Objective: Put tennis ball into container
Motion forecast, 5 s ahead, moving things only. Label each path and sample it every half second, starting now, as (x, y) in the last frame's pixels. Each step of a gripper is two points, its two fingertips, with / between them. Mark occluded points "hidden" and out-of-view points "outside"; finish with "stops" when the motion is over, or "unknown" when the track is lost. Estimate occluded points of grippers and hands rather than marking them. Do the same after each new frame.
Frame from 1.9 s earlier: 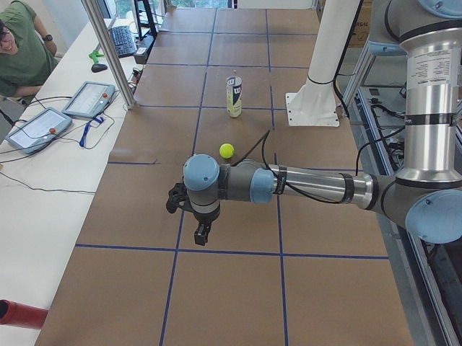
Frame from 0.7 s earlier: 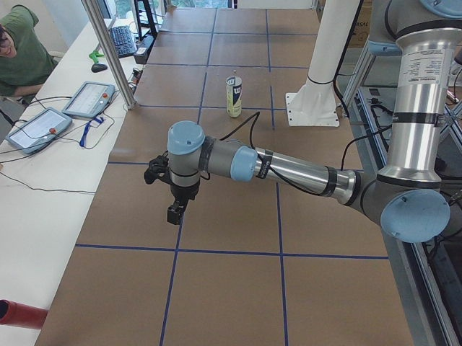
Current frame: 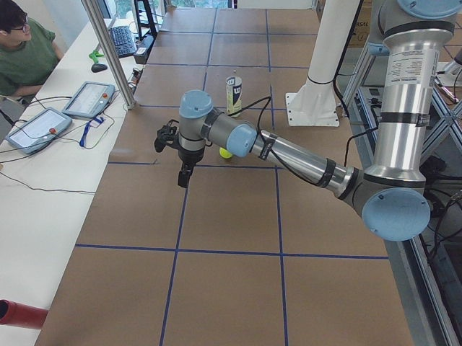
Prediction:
yellow tennis ball: (227, 151) (227, 151) (227, 151) (227, 151) (227, 151) (227, 146) (228, 139) (228, 120) (227, 84) (230, 79) (232, 74)
black robot gripper: (183, 187)/(188, 177) (199, 173)/(204, 164) (216, 159)/(219, 150) (225, 154)/(226, 145) (228, 157)/(226, 148) (229, 154)/(226, 144) (230, 146)/(227, 136) (231, 127)/(227, 117) (231, 91)/(227, 82) (233, 85)/(229, 77) (235, 80)/(230, 73)

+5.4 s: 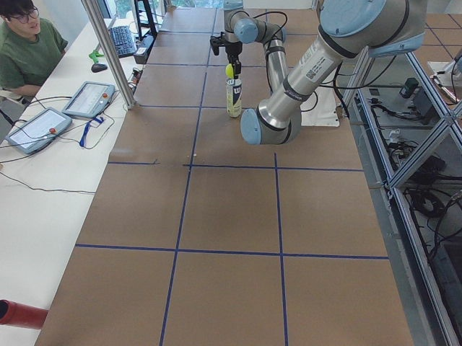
yellow tennis ball: (233, 71) (234, 82) stops
black robot gripper: (237, 76)/(232, 69) (237, 77)/(232, 68) (216, 103)/(215, 93) (192, 132)/(197, 122) (174, 164)/(183, 153) (190, 209)/(196, 195) (205, 254)/(209, 238) (204, 255)/(208, 239) (203, 253)/(206, 237) stops

